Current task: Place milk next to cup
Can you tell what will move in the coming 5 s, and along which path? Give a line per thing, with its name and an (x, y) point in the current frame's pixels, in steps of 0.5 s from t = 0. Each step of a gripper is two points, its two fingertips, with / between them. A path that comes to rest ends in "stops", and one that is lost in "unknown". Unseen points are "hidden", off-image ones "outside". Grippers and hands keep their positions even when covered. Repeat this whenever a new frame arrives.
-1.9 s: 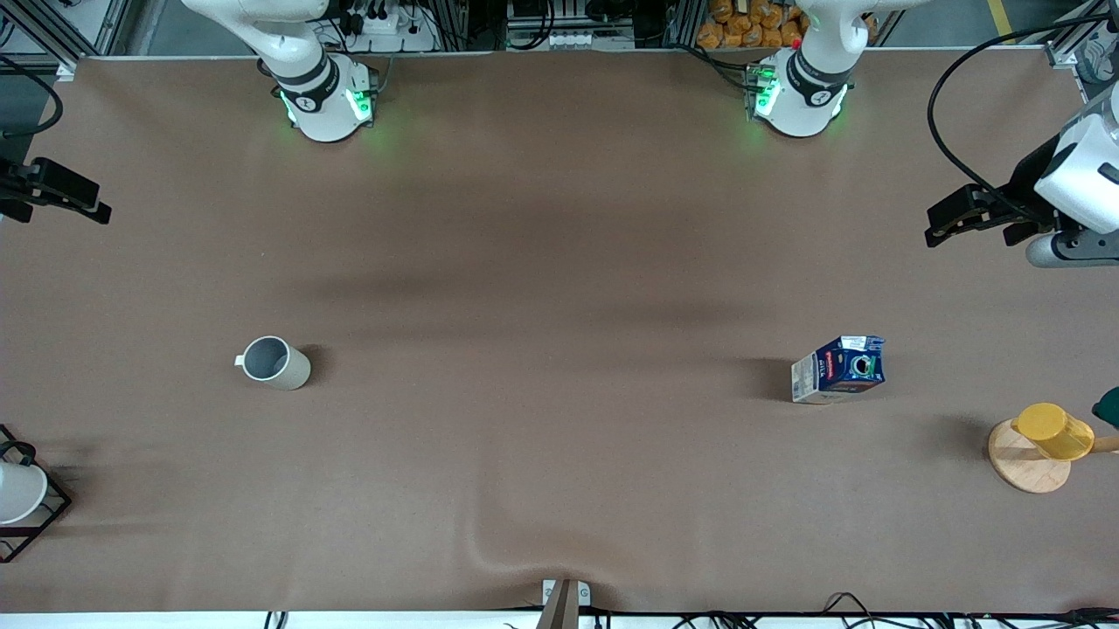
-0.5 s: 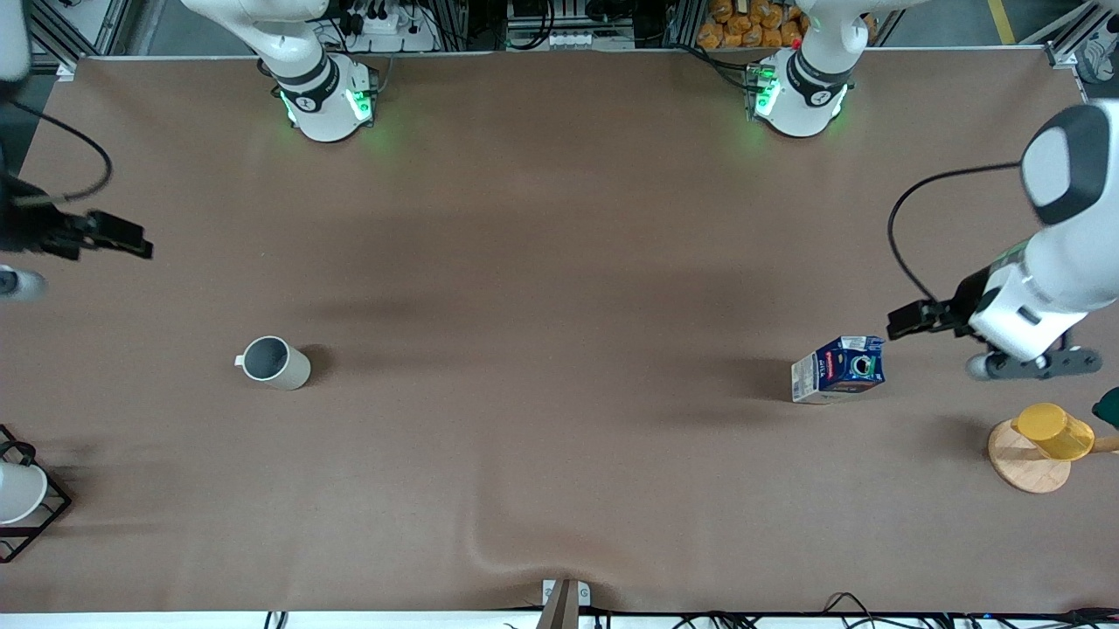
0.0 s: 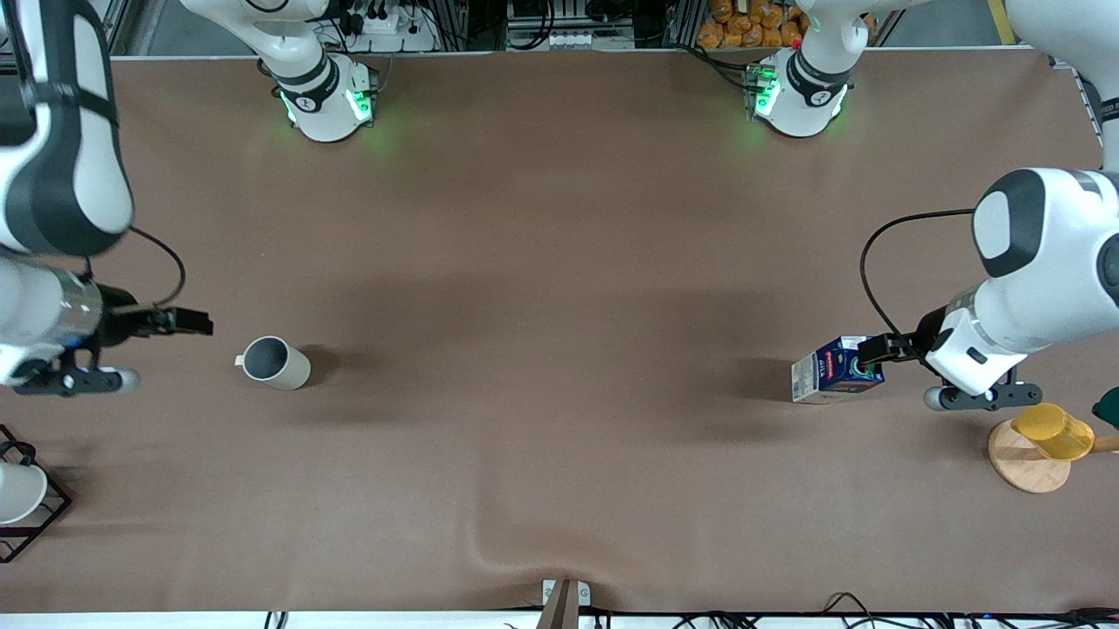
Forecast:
grey cup with handle: (274, 362) (274, 362) (274, 362) (274, 362) (274, 362) (276, 362) (304, 360) (393, 362) (491, 358) (531, 352) (553, 350)
robot's left gripper: (862, 361)/(917, 358) (848, 358)/(901, 356) (838, 359)/(891, 356) (836, 360)/(889, 358) (832, 364)/(884, 362) (834, 364)/(876, 363) (838, 365)/(870, 364) (840, 366)/(868, 365) (841, 367)/(869, 366) (845, 369)/(874, 369) (839, 357)/(869, 357)
robot's right gripper: (151, 331)/(209, 329) (186, 376)/(237, 368) (201, 394)/(244, 366) (230, 392)/(268, 359) (239, 393)/(275, 360) (259, 381)/(269, 371) (283, 375)/(285, 373) (375, 375)/(377, 373) (471, 367)/(473, 366) (514, 356)/(517, 355) (542, 346)/(544, 345)

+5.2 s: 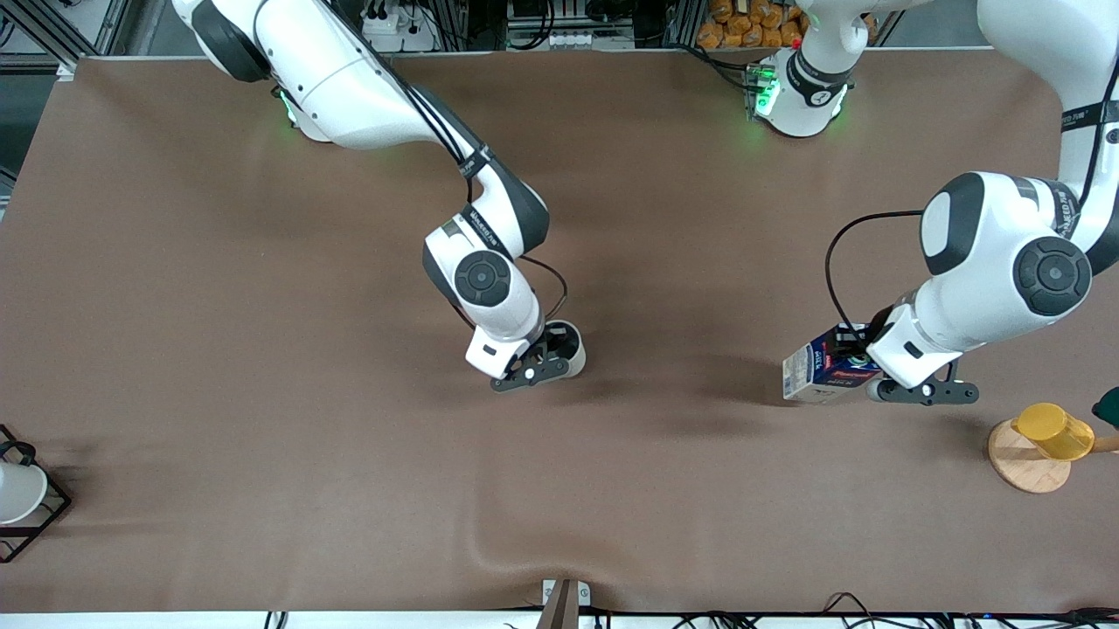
grey cup with handle: (561, 349) (560, 370) stops
blue and white milk carton: (829, 363) (780, 349) (707, 319) (649, 310) (598, 305) (581, 308) (570, 310) stops
robot's left gripper: (832, 354)/(862, 355) (784, 340)/(814, 339) (706, 309)/(735, 304) (610, 277)/(639, 273) (581, 290)/(611, 288) (565, 293)/(594, 292) (555, 296)/(586, 296) (543, 299)/(595, 297) (597, 327)/(655, 314) (773, 356)/(833, 330) (854, 309)/(921, 294)
robot's right gripper: (540, 355)/(542, 354) (526, 376)/(548, 372) (465, 386)/(517, 381) (313, 372)/(366, 372) (153, 356)/(208, 346) (78, 299)/(147, 287) (41, 266)/(117, 256) (31, 232)/(108, 227) (36, 222)/(111, 218) (41, 214)/(118, 209) (45, 215)/(121, 209)

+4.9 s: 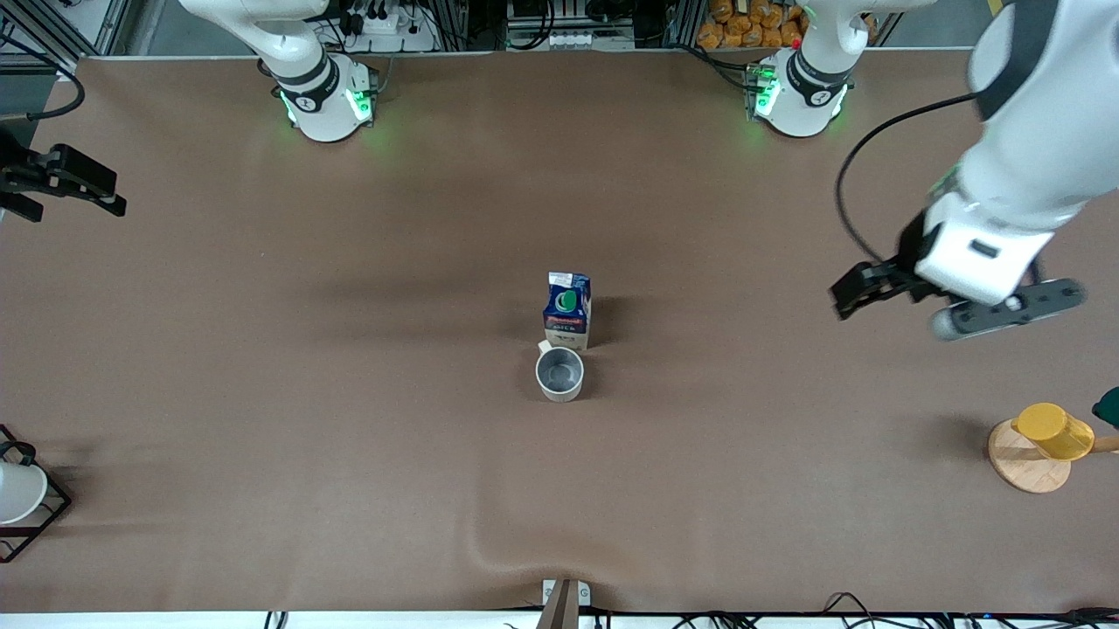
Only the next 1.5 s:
robot's left gripper: (839, 314)/(906, 298) (907, 271)/(980, 263) (939, 246)/(1015, 240) (927, 238)/(1002, 235)

